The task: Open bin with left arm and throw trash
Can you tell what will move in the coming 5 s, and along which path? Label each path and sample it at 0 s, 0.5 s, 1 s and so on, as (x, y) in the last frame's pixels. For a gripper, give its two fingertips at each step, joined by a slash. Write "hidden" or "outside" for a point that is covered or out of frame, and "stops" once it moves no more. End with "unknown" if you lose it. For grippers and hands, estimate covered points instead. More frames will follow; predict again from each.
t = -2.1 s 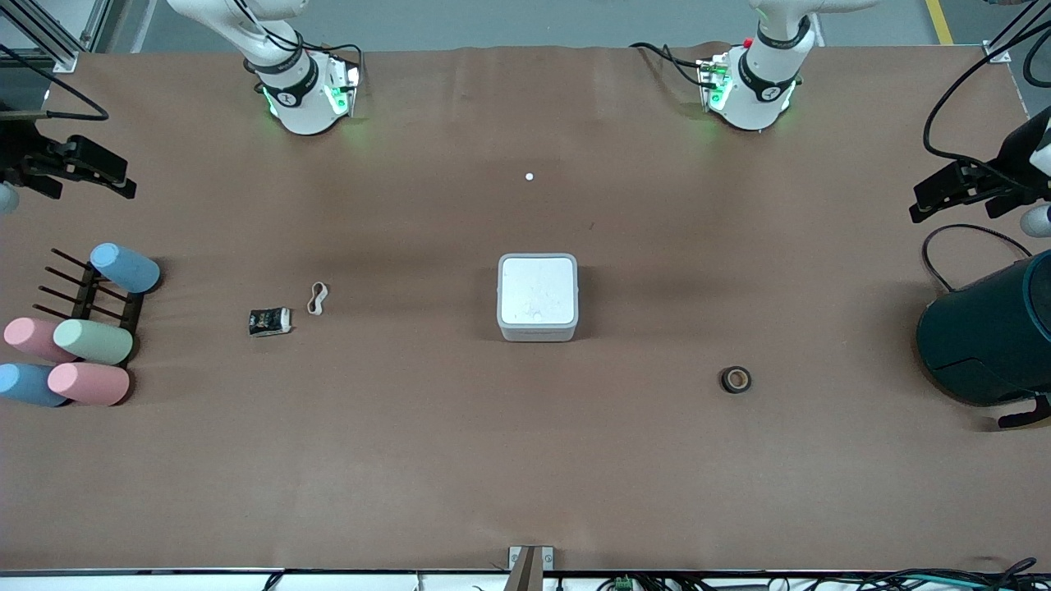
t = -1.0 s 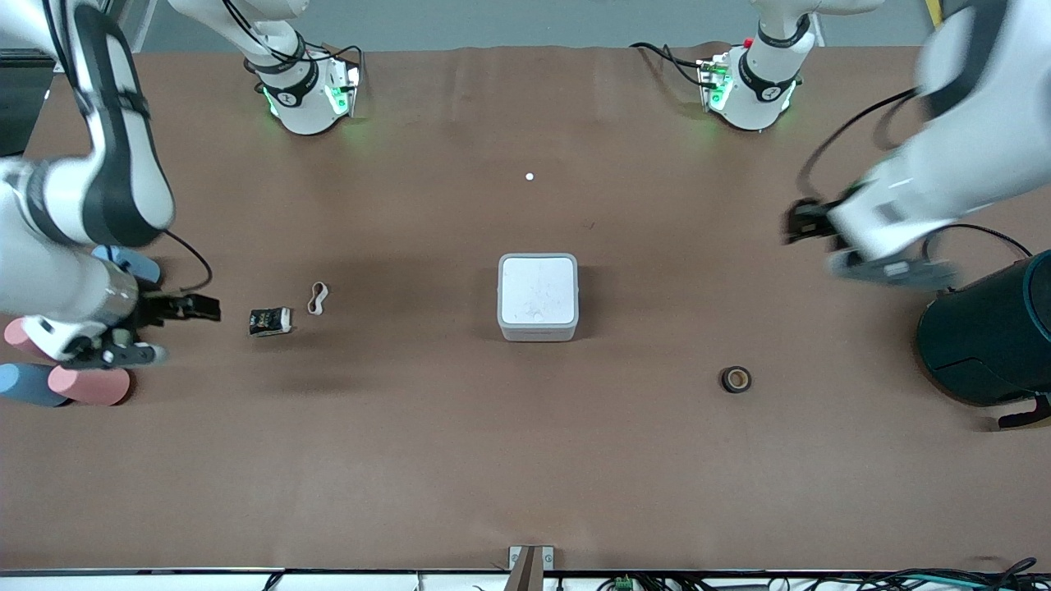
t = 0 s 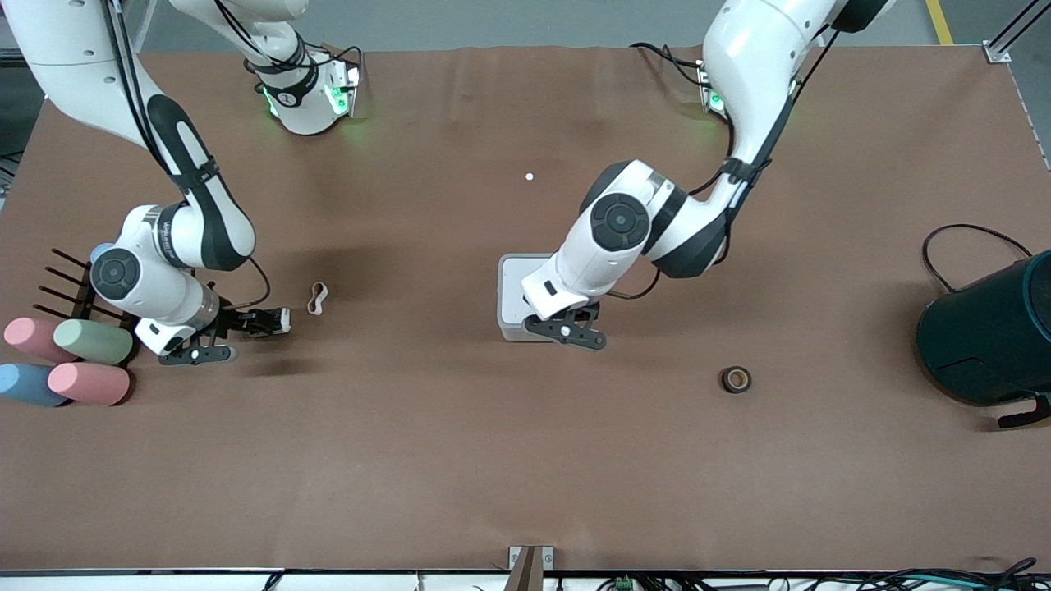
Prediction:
white bin lid: (539, 291) (539, 291) (538, 270) (537, 251) stops
small black packet: (271, 322) (271, 322) (271, 322) (270, 322) (273, 328) (320, 344) (462, 316) (521, 300) (533, 297) (530, 300) (522, 299)
robot's left gripper: (548, 318)/(549, 318) (538, 323)/(538, 323) (543, 319)/(543, 319) (622, 327)/(624, 327) (715, 363)/(742, 374) (716, 365)/(760, 385) (716, 367)/(758, 385) (716, 367)/(755, 384) (723, 371)/(746, 381) (705, 367)/(729, 376) (626, 329)/(652, 333)
robot's right gripper: (226, 334)/(268, 330) (236, 327)/(277, 322) (240, 325)/(280, 320) (252, 319)/(286, 315) (259, 322)/(279, 322) (328, 337)/(349, 343) (473, 311)/(495, 318) (520, 292)/(541, 298) (524, 287)/(545, 292) (509, 282)/(547, 292) (476, 283)/(520, 298)

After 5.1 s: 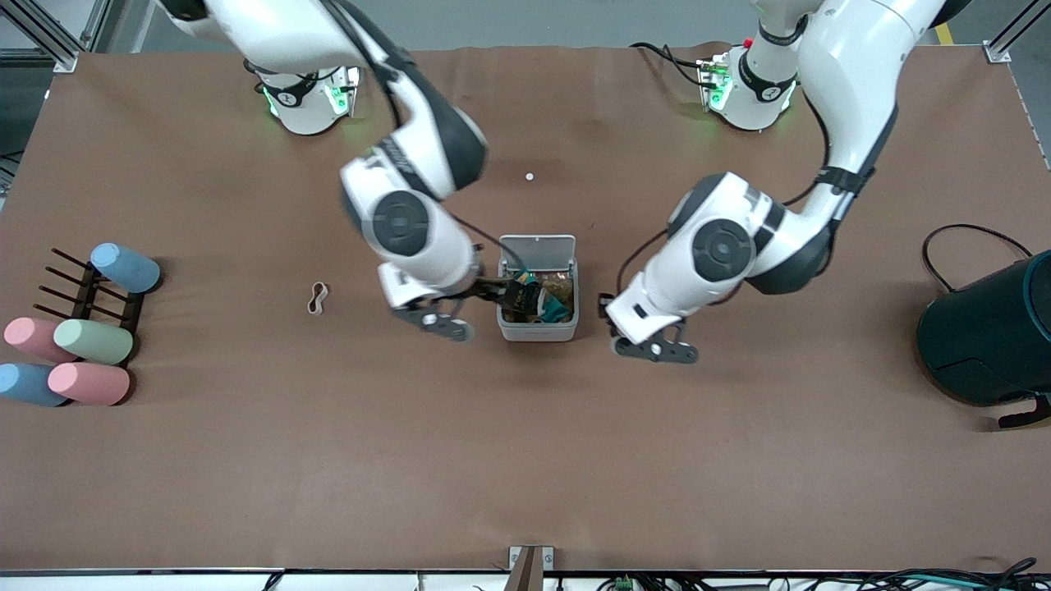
white looped band: (319, 297) (319, 297) (319, 297) (319, 297) (319, 297) (318, 298) (350, 298) (436, 297) (493, 297) (523, 290) (531, 284)
robot's left gripper: (609, 320)/(635, 323) (557, 293)/(582, 294) (556, 299)/(581, 300) (553, 297)/(577, 298) (552, 297)/(579, 298) (547, 300)/(594, 301) (604, 324)/(656, 317) (731, 322)/(788, 311) (828, 258)/(897, 254) (884, 208)/(953, 201) (905, 221)/(973, 212)
robot's right gripper: (455, 283)/(500, 300) (334, 304)/(377, 323) (279, 306)/(317, 318) (289, 299)/(327, 309) (301, 293)/(333, 299) (316, 298)/(319, 299) (319, 301)/(322, 302) (430, 293)/(433, 294) (491, 299)/(494, 300) (527, 281)/(530, 282) (525, 279)/(532, 283)

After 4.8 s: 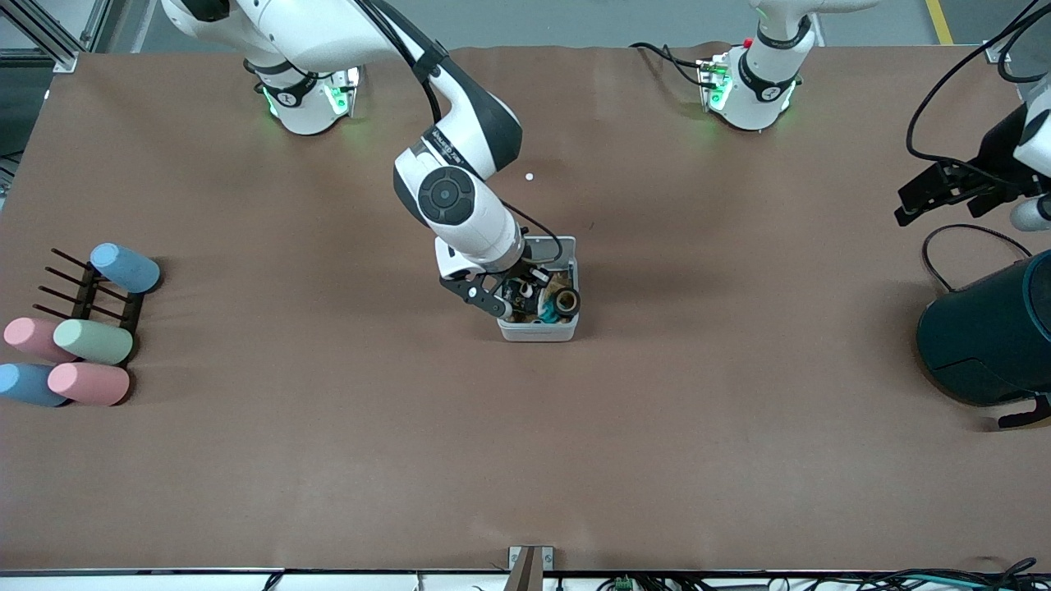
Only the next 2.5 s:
robot's right gripper: (530, 278)/(533, 279) (510, 279)/(534, 293) (496, 276)/(529, 296) (361, 281)/(398, 306) (174, 241)/(224, 260) (72, 177)/(135, 179)

